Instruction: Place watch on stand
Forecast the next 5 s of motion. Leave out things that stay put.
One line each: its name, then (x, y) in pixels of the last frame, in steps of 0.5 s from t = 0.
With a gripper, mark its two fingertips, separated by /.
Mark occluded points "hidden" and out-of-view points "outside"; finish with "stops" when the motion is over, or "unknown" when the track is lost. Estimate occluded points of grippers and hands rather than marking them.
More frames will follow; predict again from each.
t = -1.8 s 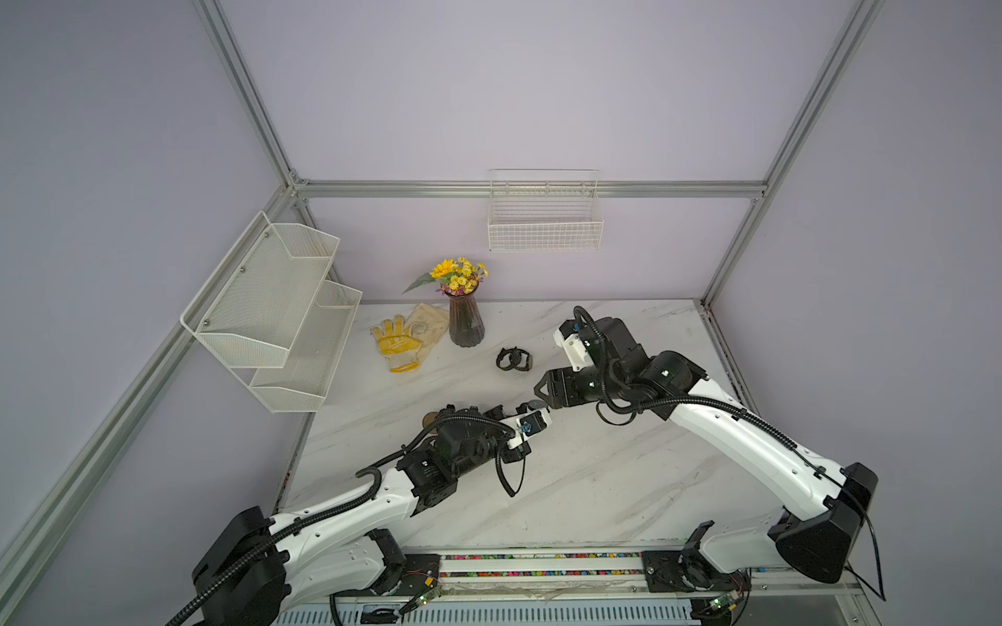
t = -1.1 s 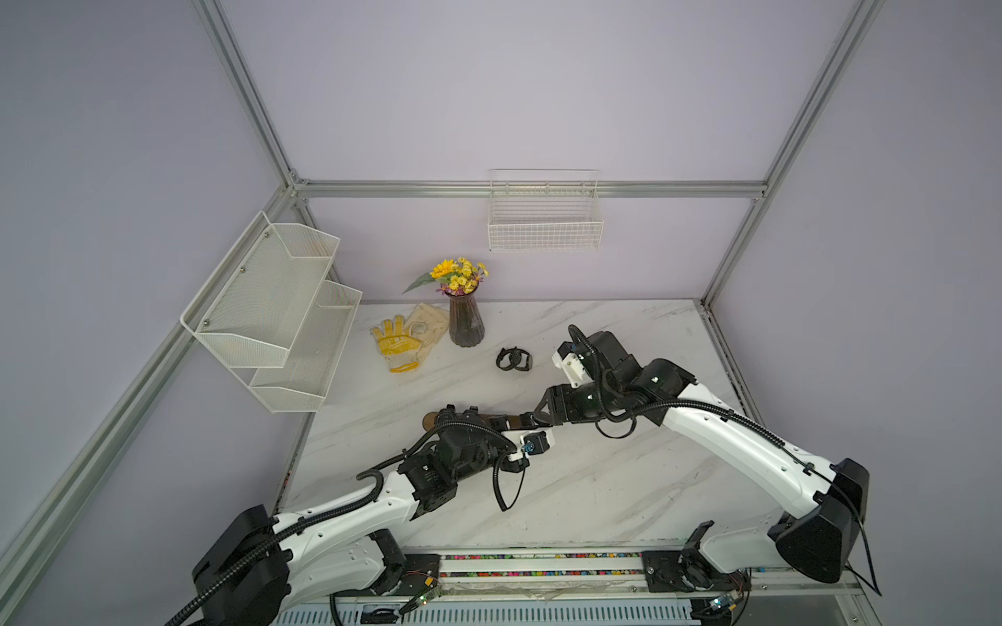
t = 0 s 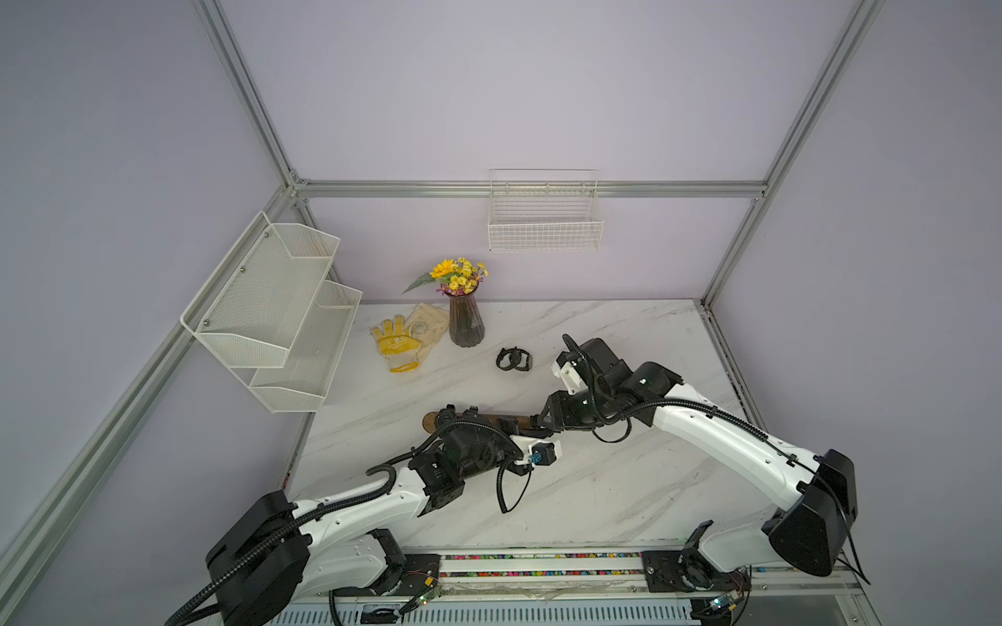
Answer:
robot's left gripper: (551, 431)/(551, 433) (551, 430)/(551, 432) (541, 415)/(548, 440) (436, 385)/(482, 399) (387, 414)/(428, 398) (394, 421)/(430, 402) (414, 417)/(448, 401) (425, 418)/(453, 404) stops
robot's right gripper: (539, 423)/(555, 423) (540, 421)/(556, 422) (543, 405)/(560, 405) (541, 417)/(559, 414) (538, 413)/(556, 409) (533, 418)/(550, 415) (521, 415)/(538, 412) (517, 417)/(534, 413) (508, 419)/(525, 415) (494, 420)/(511, 415) (490, 422)/(508, 417)

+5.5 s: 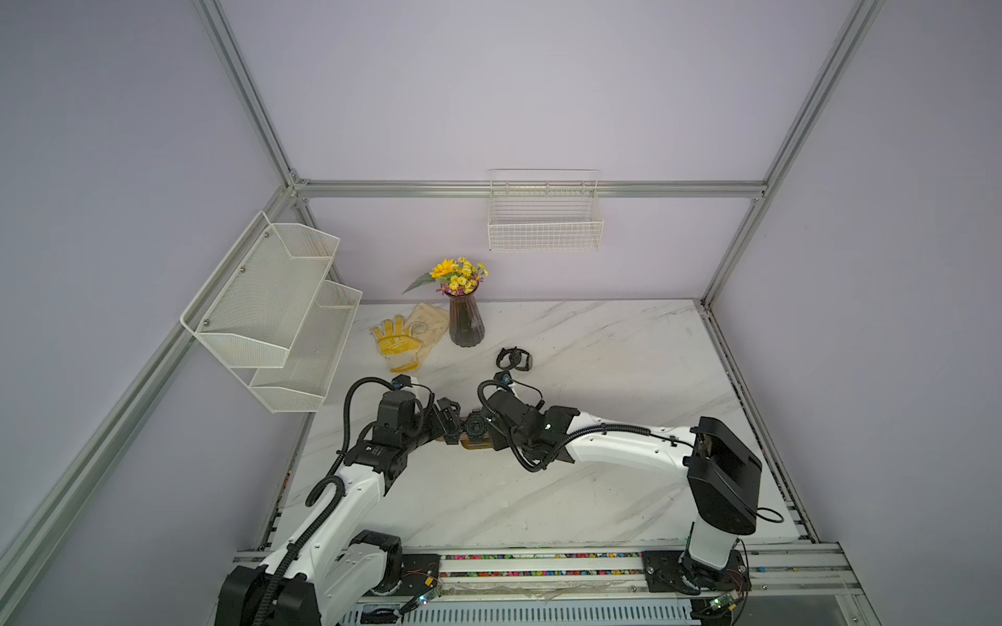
robot's left gripper: (429, 420)/(458, 406) (405, 427)/(441, 409) (392, 412)/(430, 396) (400, 408)/(437, 395) (403, 406)/(440, 394) (403, 405)/(440, 393) (408, 407)/(444, 395) (426, 387)/(461, 378) (463, 375)/(493, 370) (479, 374)/(494, 371) (485, 373)/(489, 372)
robot's right gripper: (489, 423)/(511, 417) (534, 365)/(556, 364) (539, 364)/(555, 363) (517, 351)/(530, 351) (504, 351)/(517, 349) (510, 354)/(518, 353) (515, 355)/(518, 355) (517, 340)/(520, 340) (503, 347)/(507, 346) (502, 361)/(506, 361) (497, 363)/(501, 362)

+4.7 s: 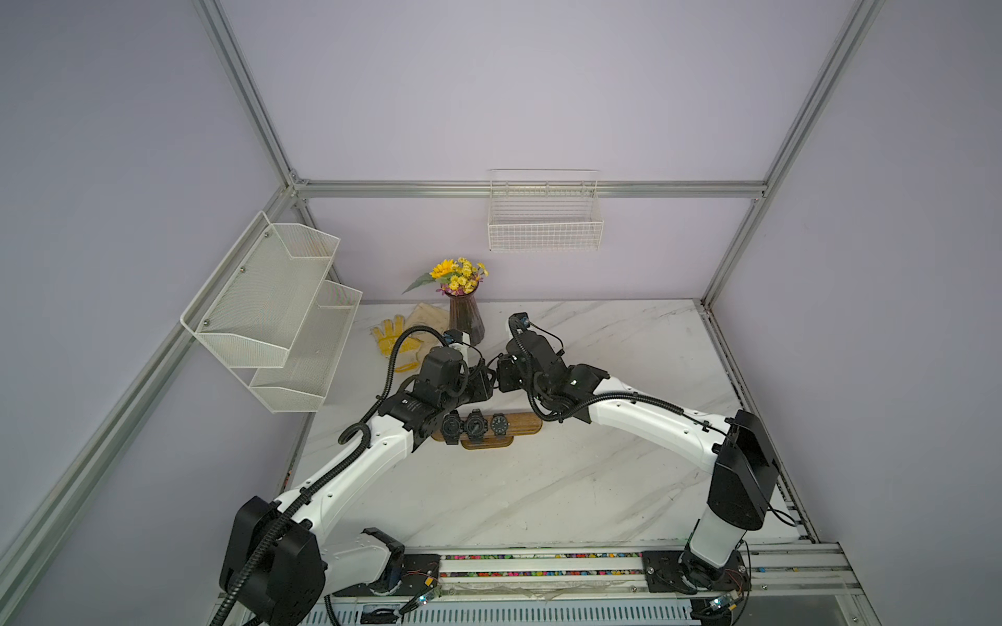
slim black watch: (496, 369) (496, 369) (495, 368) (503, 368) (513, 368) (518, 371) (520, 372) (521, 372) (523, 376) (532, 385) (543, 396)
robot's left gripper: (480, 376)/(495, 373) (485, 372)/(487, 371) (484, 360)/(486, 360) (498, 358)/(500, 358) (513, 358)/(515, 359) (521, 361)/(522, 362) (524, 362)/(526, 363) (525, 363)/(527, 364) (520, 362)/(528, 366) (508, 358)/(529, 367) (471, 361)/(500, 369)
robot's right gripper: (501, 361)/(504, 360) (494, 365)/(502, 364) (509, 365)/(528, 358) (523, 386)/(547, 374) (525, 383)/(549, 372) (519, 387)/(541, 376) (518, 386)/(536, 377) (518, 381)/(532, 375) (521, 379)/(535, 373) (533, 378)/(549, 374) (543, 388)/(560, 384)

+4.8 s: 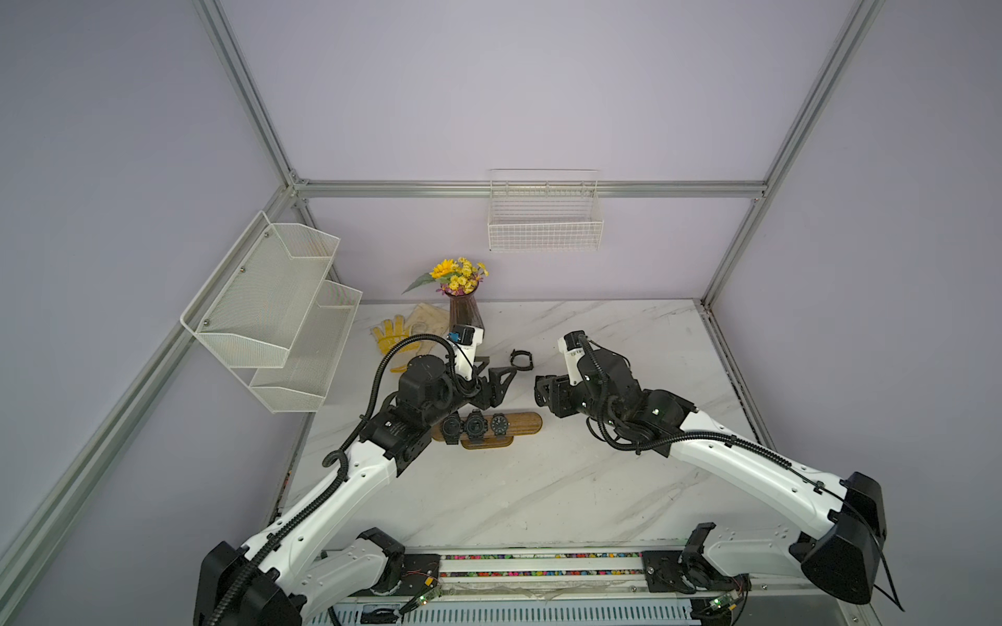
slim black watch: (540, 391) (548, 404) (554, 410) (553, 416) (546, 418) (540, 419) (534, 421) (526, 423) (520, 425) stops
robot's left gripper: (489, 359)/(515, 369) (450, 365)/(484, 370) (430, 379)/(467, 381) stops
robot's right gripper: (540, 385)/(556, 381) (546, 396)/(563, 393) (551, 406)/(568, 402) (548, 411)/(565, 407) (543, 413)/(560, 409) (532, 414)/(548, 409) (527, 418)/(543, 413) (521, 421)/(537, 415) (513, 422)/(530, 416) stops

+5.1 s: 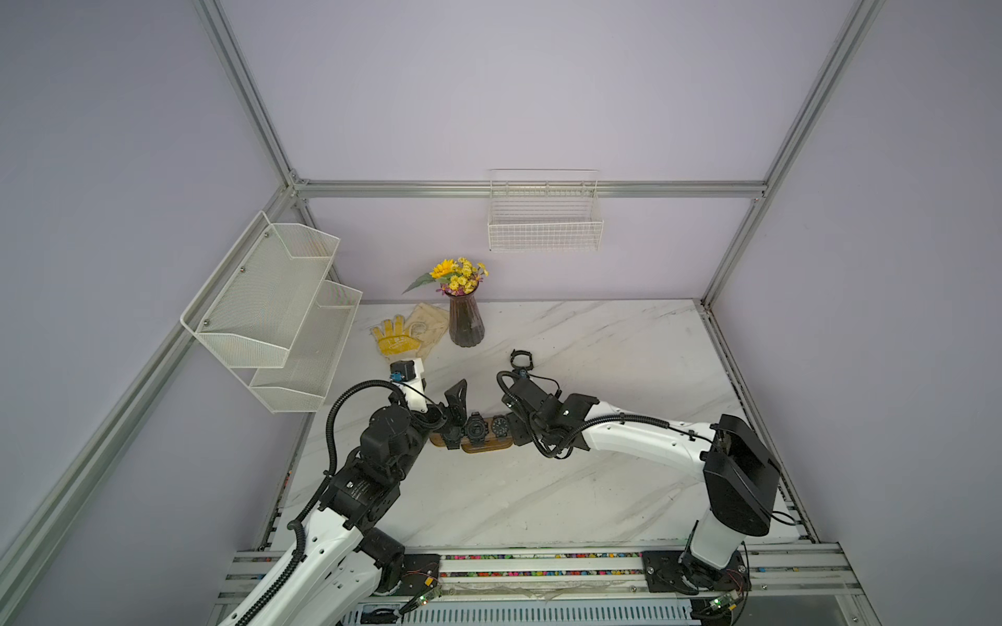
black watch: (521, 360) (521, 360) (521, 360) (521, 360) (521, 360) (521, 360) hidden hidden (521, 360) (518, 362) (509, 376)
robot's right gripper: (511, 424)/(532, 417) (514, 422)/(534, 416) (513, 428)/(530, 422) (511, 427)/(529, 421) (513, 422)/(533, 415) (509, 418)/(527, 413) (509, 407)/(531, 401) (533, 364)/(552, 361) (526, 365)/(543, 363) (522, 362)/(538, 360) (503, 381)/(520, 378)

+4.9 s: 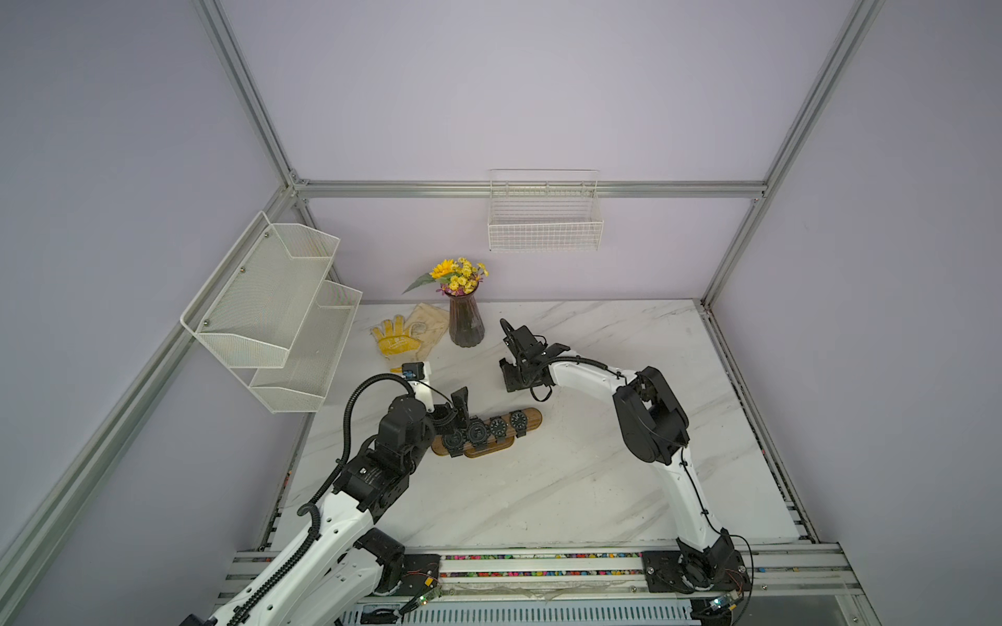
black watch: (509, 376) (512, 380) (512, 380) (512, 379) (510, 380) (513, 368) (516, 351) (518, 352) (516, 365) stops
robot's left gripper: (425, 390)/(466, 389) (433, 385)/(473, 384) (439, 374)/(474, 371) (443, 376)/(477, 372) (444, 375)/(478, 371) (444, 371)/(476, 366) (449, 359)/(478, 357) (484, 352)/(501, 362) (503, 358)/(512, 372) (513, 365)/(517, 377) (520, 371)/(521, 376)
robot's right gripper: (506, 380)/(522, 377) (510, 366)/(528, 363) (506, 365)/(522, 362) (504, 370)/(514, 368) (503, 369)/(511, 368) (509, 370)/(510, 370) (512, 348)/(512, 348) (517, 352)/(517, 351) (516, 365)/(516, 364) stops

